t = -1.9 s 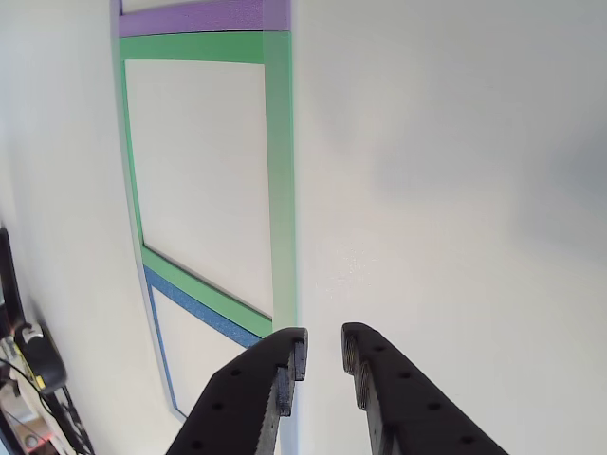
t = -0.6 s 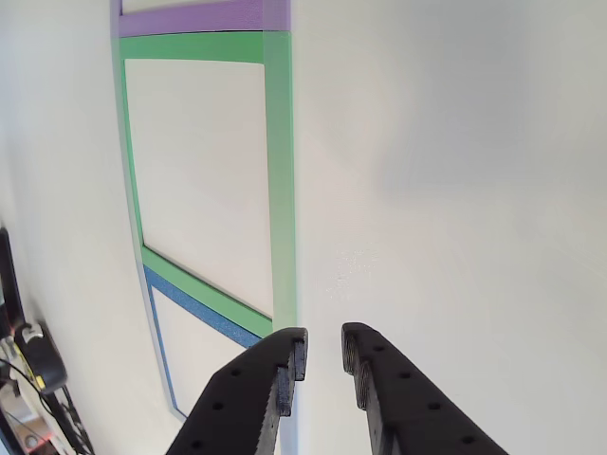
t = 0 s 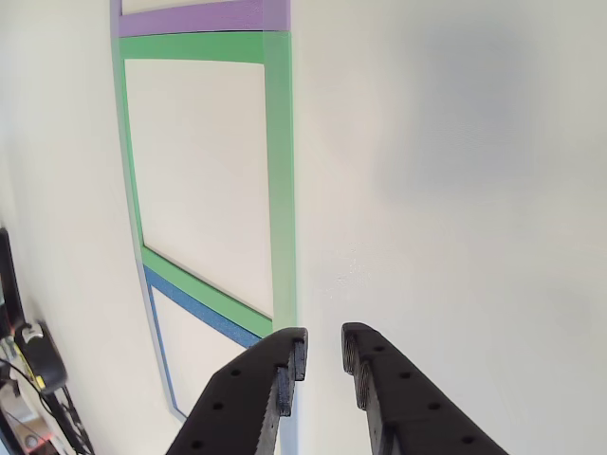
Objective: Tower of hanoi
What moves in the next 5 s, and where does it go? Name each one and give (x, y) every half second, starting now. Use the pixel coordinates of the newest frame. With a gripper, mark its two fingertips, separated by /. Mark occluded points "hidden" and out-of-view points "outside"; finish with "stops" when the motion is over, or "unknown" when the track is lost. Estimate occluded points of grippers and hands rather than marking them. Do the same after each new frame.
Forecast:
blue cube: hidden hidden hidden hidden hidden (499, 23) (423, 135) (356, 194) (292, 217) (217, 304) (198, 344)
green cube: hidden hidden hidden hidden hidden (499, 39) (421, 153) (352, 216) (291, 244) (222, 333) (207, 380)
black two-finger gripper: (302, 332)/(348, 327) (302, 332)/(348, 327) (302, 332)/(348, 327) (302, 332)/(348, 327) (302, 332)/(348, 327) (302, 332)/(348, 327) (302, 332)/(348, 327) (286, 331)/(348, 327) (189, 336)/(348, 327) (37, 351)/(348, 327) (28, 353)/(348, 327)

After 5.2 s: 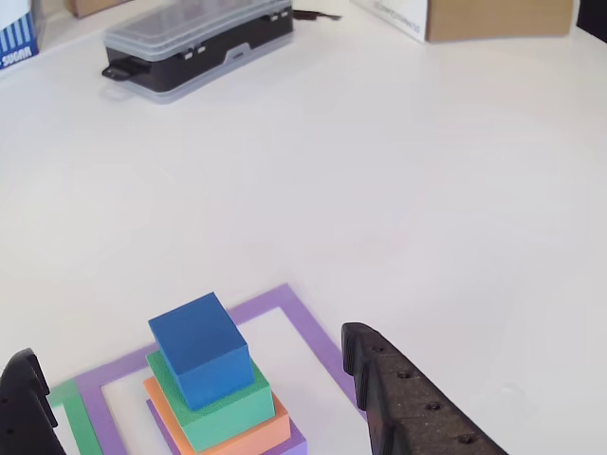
blue cube: (201, 351) (239, 318) (260, 360) (277, 374) (290, 369) (299, 365) stops
green cube: (211, 389) (244, 363) (263, 403) (282, 418) (299, 417) (313, 417) (325, 424) (358, 407) (415, 282) (499, 275) (572, 270)
black two-finger gripper: (28, 353)/(348, 327) (28, 353)/(348, 327) (40, 350)/(348, 327) (90, 343)/(348, 327) (165, 334)/(348, 327) (223, 328)/(349, 327) (242, 328)/(350, 327) stops

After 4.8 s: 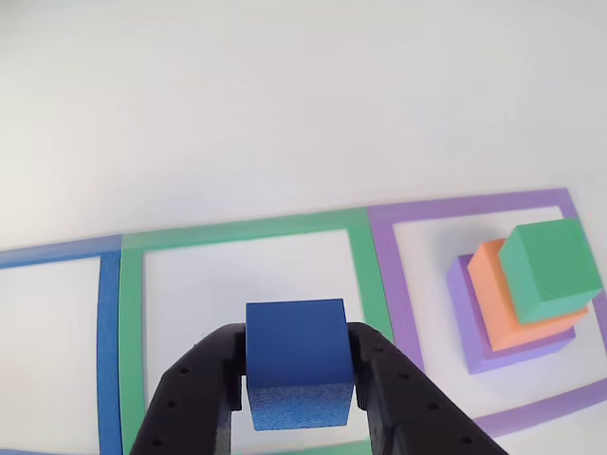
blue cube: (300, 364) (300, 364) (300, 364) (300, 364) (279, 427) (242, 391) (195, 308) (124, 308) hidden hidden hidden
green cube: (550, 270) (605, 270) hidden hidden hidden (469, 305) (384, 239) (272, 213) (197, 293) (176, 358) (200, 352)
black two-finger gripper: (242, 328)/(350, 327) (242, 328)/(350, 327) (242, 328)/(350, 327) (242, 328)/(350, 327) (147, 332)/(348, 327) (238, 331)/(348, 327) (298, 331)/(348, 327) (229, 329)/(348, 327) (89, 343)/(348, 327) (23, 355)/(348, 327) (20, 355)/(348, 327)

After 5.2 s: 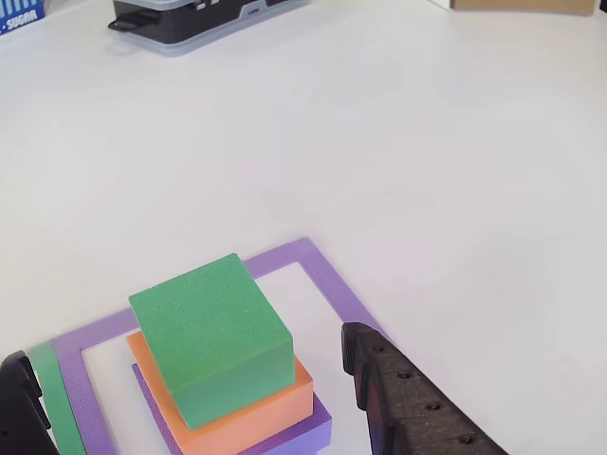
blue cube: hidden hidden hidden hidden hidden hidden (301, 259) (386, 276) (491, 359) (575, 420) (605, 436)
green cube: (213, 339) (240, 355) (259, 368) (276, 357) (280, 354) (280, 354) (280, 354) (280, 354) (280, 354) (280, 354) (275, 368)
black two-finger gripper: (20, 355)/(348, 327) (35, 351)/(348, 327) (83, 341)/(348, 327) (182, 330)/(350, 327) (202, 328)/(350, 327) (202, 328)/(350, 327) (202, 328)/(350, 327) (202, 328)/(350, 327) (202, 328)/(350, 327) (202, 328)/(350, 327) (191, 329)/(350, 327)

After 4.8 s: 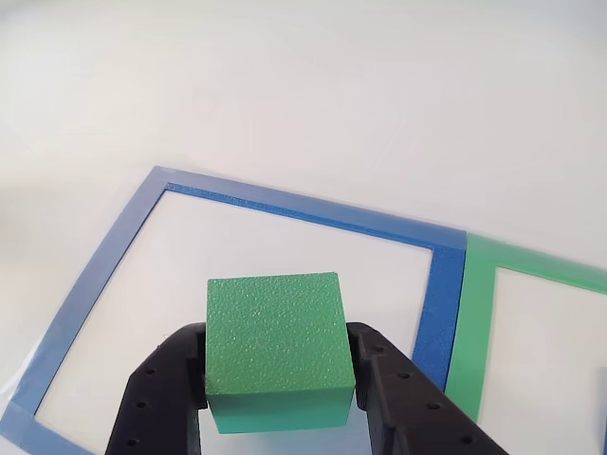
blue cube: (605, 436) hidden hidden hidden (301, 191) (250, 266) (199, 342) (216, 370) (250, 385) (281, 358) (295, 351)
green cube: (280, 354) (268, 390) (255, 427) (201, 351) (118, 200) hidden hidden hidden hidden hidden hidden
black two-finger gripper: (202, 328)/(350, 327) (176, 330)/(349, 327) (149, 331)/(348, 327) (199, 332)/(348, 327) (300, 332)/(348, 327) (193, 337)/(348, 327) (87, 342)/(348, 327) (65, 343)/(348, 327) (65, 343)/(348, 327) (92, 338)/(348, 327) (172, 332)/(348, 327)

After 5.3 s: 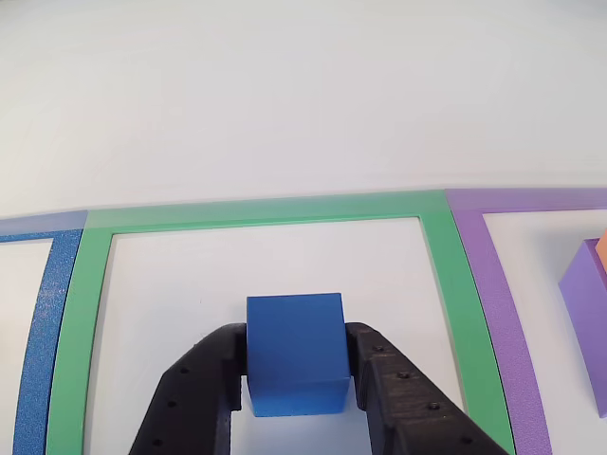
blue cube: (298, 355) (298, 355) (298, 355) (298, 355) (298, 355) (298, 355) (298, 355) (298, 355) (298, 355) (298, 355) (287, 363)
green cube: hidden (0, 398) (109, 334) (169, 303) (228, 272) (241, 318) (263, 343) (268, 344) (292, 384) (299, 388) (283, 398)
black two-finger gripper: (242, 328)/(348, 327) (242, 328)/(348, 327) (242, 328)/(348, 327) (242, 328)/(348, 327) (242, 328)/(348, 327) (242, 328)/(348, 327) (242, 328)/(348, 327) (242, 328)/(348, 327) (242, 328)/(348, 327) (242, 328)/(348, 327) (155, 333)/(348, 327)

